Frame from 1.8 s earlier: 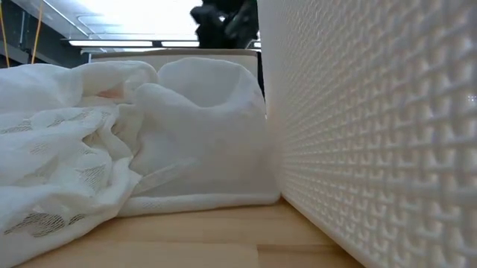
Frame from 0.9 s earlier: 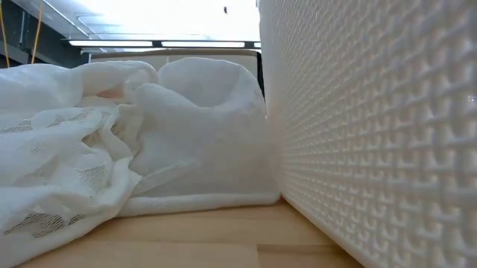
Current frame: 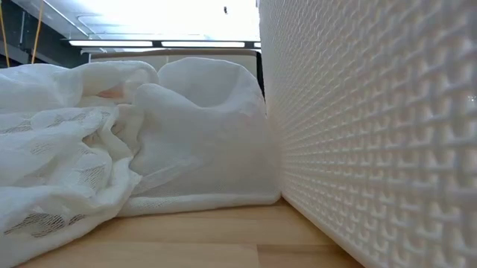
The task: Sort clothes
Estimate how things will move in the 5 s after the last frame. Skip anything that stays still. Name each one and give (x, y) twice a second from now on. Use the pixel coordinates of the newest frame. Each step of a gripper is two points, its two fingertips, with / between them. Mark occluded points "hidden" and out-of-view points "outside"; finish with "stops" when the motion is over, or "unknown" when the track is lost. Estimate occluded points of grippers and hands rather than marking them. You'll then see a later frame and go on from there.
beige fabric storage bin: (173, 114) (155, 112) (155, 112) (153, 110) (145, 108) (139, 109) stops
white lace garment: (63, 155) (63, 155) (63, 155) (57, 149) (46, 140) stops
white hemmed cloth: (177, 143) (177, 143) (177, 143) (169, 142) (155, 140) stops
black garment: (260, 82) (216, 33) (190, 30) hidden hidden hidden hidden hidden hidden hidden hidden
right gripper: outside outside outside (167, 40)/(190, 57) (180, 33)/(192, 50) (165, 10)/(179, 39) outside outside outside outside outside

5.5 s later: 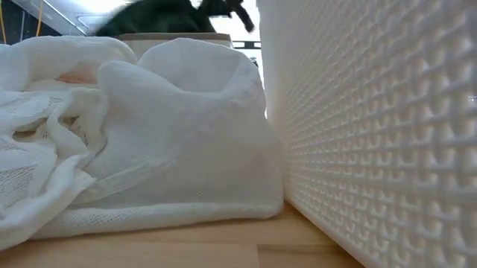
white lace garment: (43, 138) (43, 138) (43, 138) (43, 138) (43, 138) (43, 138) (39, 130) (98, 44) (251, 13) hidden hidden
dark green garment: (155, 28) (153, 56) (153, 55) (153, 51) stops
left gripper: outside outside outside outside outside (63, 63)/(104, 52) (63, 71)/(78, 69) outside outside outside outside
right gripper: (180, 6)/(195, 15) (200, 47)/(215, 59) (179, 37)/(198, 52) (179, 11)/(198, 32) outside outside outside outside outside outside outside

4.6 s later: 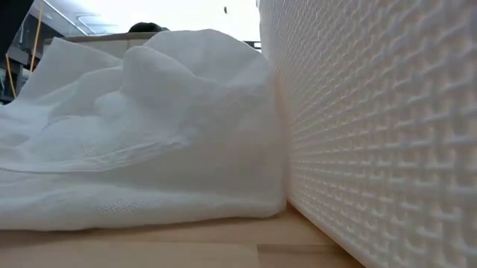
white hemmed cloth: (145, 134) (145, 134) (145, 134) (145, 134) (145, 139) (127, 100) hidden hidden hidden hidden hidden
left gripper: outside outside outside (108, 74)/(145, 74) (52, 123)/(104, 112) outside outside outside outside outside (113, 2)/(108, 0)

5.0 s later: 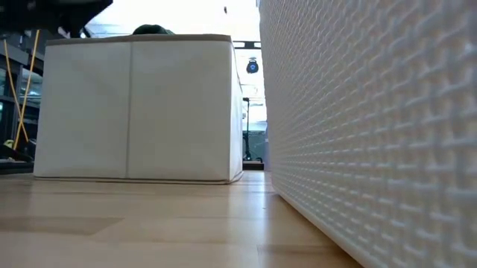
left gripper: (113, 2)/(108, 0) (110, 24)/(108, 18) (107, 19)/(104, 14) (110, 39)/(108, 36) (113, 37)/(111, 33) (114, 35)/(112, 30) stops

